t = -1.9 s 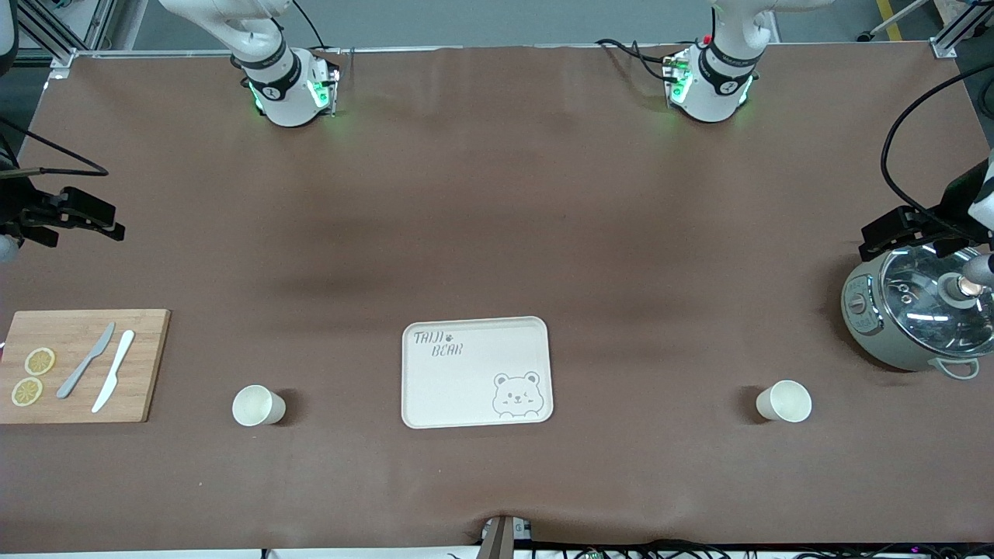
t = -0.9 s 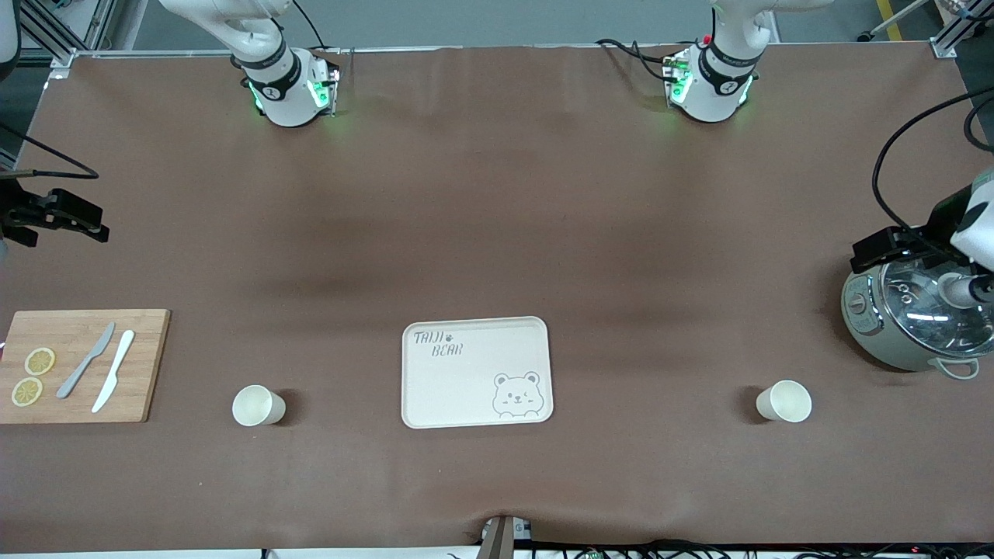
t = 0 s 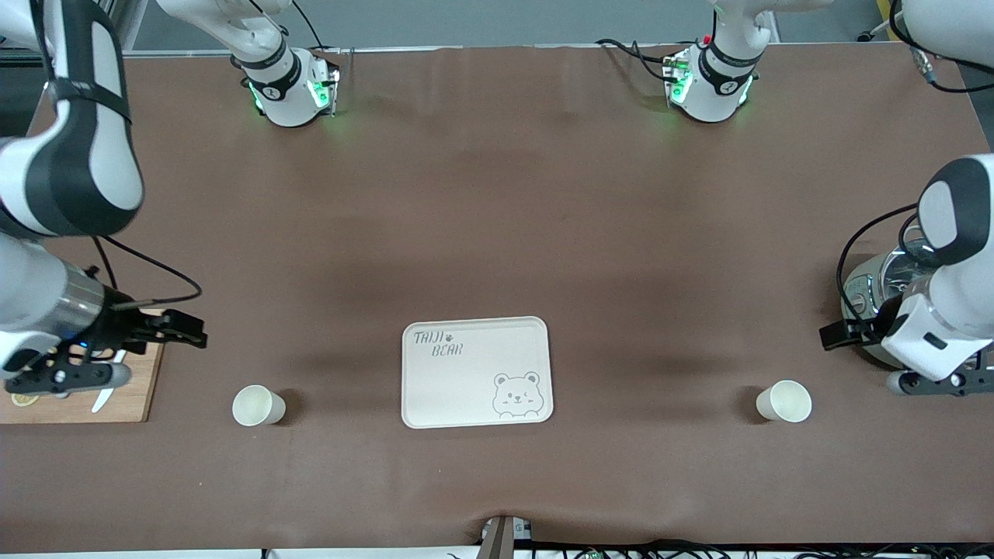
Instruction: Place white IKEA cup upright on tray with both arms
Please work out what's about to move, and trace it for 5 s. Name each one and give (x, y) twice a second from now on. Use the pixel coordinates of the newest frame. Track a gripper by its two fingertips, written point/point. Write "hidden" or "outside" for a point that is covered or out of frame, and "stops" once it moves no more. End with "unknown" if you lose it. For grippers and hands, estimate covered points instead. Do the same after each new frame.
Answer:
white cup: (258, 407) (258, 407) (258, 407) (258, 407) (258, 407) (259, 408) (260, 410) (260, 414) (262, 417) (270, 417) (277, 416)
white cup: (784, 402) (784, 402) (784, 402) (784, 402) (784, 402) (785, 405) (791, 410) (801, 412) (787, 407) (747, 403) (706, 400)
robot's left gripper: (827, 346)/(887, 343) (830, 381)/(885, 380) (824, 401)/(877, 400) (801, 408)/(849, 407) (783, 407)/(828, 407) (793, 409)/(810, 409) (800, 412)/(802, 412) (818, 417)/(820, 416) (811, 416)/(813, 416) (767, 408)/(769, 407) (718, 399)/(721, 399)
robot's right gripper: (149, 349)/(204, 343) (180, 380)/(231, 374) (201, 403)/(248, 398) (205, 414)/(250, 410) (210, 419)/(255, 415) (218, 423)/(261, 419) (230, 423)/(258, 420) (242, 423)/(252, 421) (247, 423)/(248, 422) (250, 419)/(251, 419) (260, 418)/(261, 417)

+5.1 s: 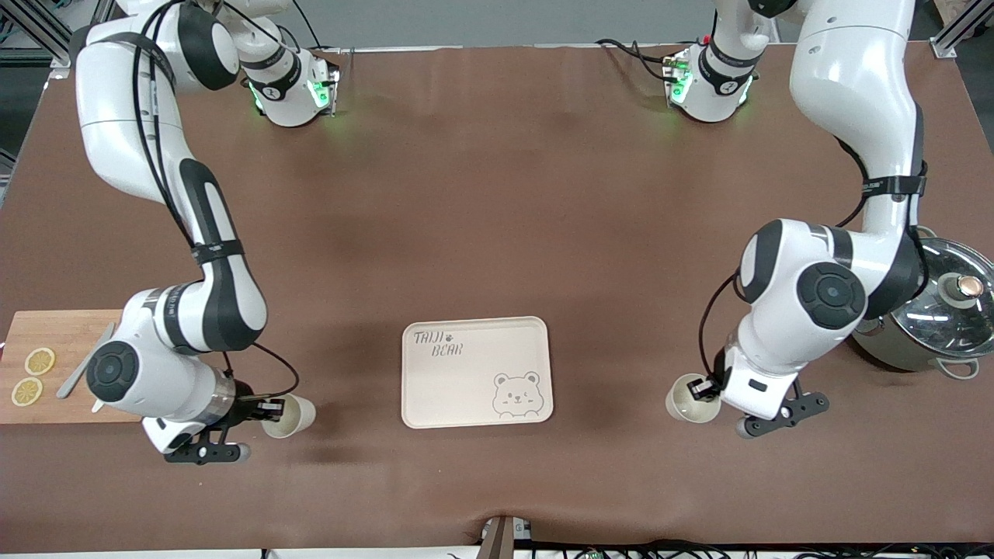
white cup: (287, 416) (332, 410) (388, 393) (429, 384) (436, 384) stops
white cup: (693, 398) (645, 384) (599, 366) (554, 363) (530, 359) (520, 353) stops
robot's left gripper: (707, 397)/(709, 396) (656, 380)/(658, 379) (610, 362)/(612, 361) (564, 358)/(566, 357) (539, 355)/(541, 354) (531, 349)/(533, 348) (525, 356)/(537, 349) (520, 371)/(557, 350) (583, 379)/(624, 354) (663, 364)/(711, 343) (737, 342)/(792, 327)
robot's right gripper: (273, 417)/(275, 417) (322, 408)/(324, 408) (381, 388)/(383, 389) (419, 381)/(421, 381) (427, 384)/(429, 384) (428, 383)/(430, 383) (411, 382)/(439, 388) (394, 380)/(436, 389) (358, 343)/(405, 354) (280, 261)/(336, 269) (131, 225)/(189, 226)

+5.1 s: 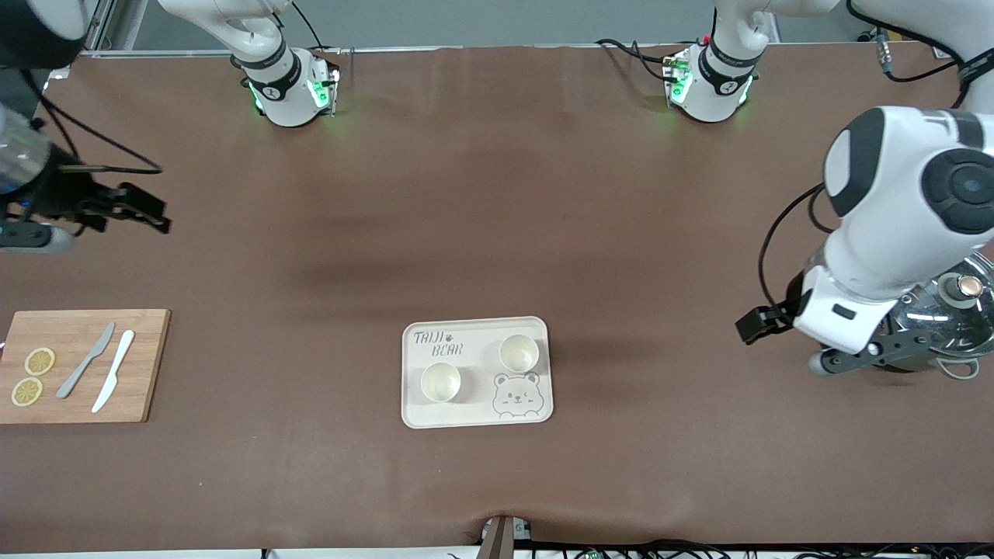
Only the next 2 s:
robot's left gripper: (746, 339)/(802, 325) (807, 317)/(868, 310) (844, 298)/(910, 293) (856, 277)/(923, 271) (858, 276)/(925, 270)
robot's right gripper: (111, 227)/(169, 228) (70, 234)/(130, 232) (75, 236)/(135, 234) (65, 222)/(125, 221) (60, 220)/(121, 219)

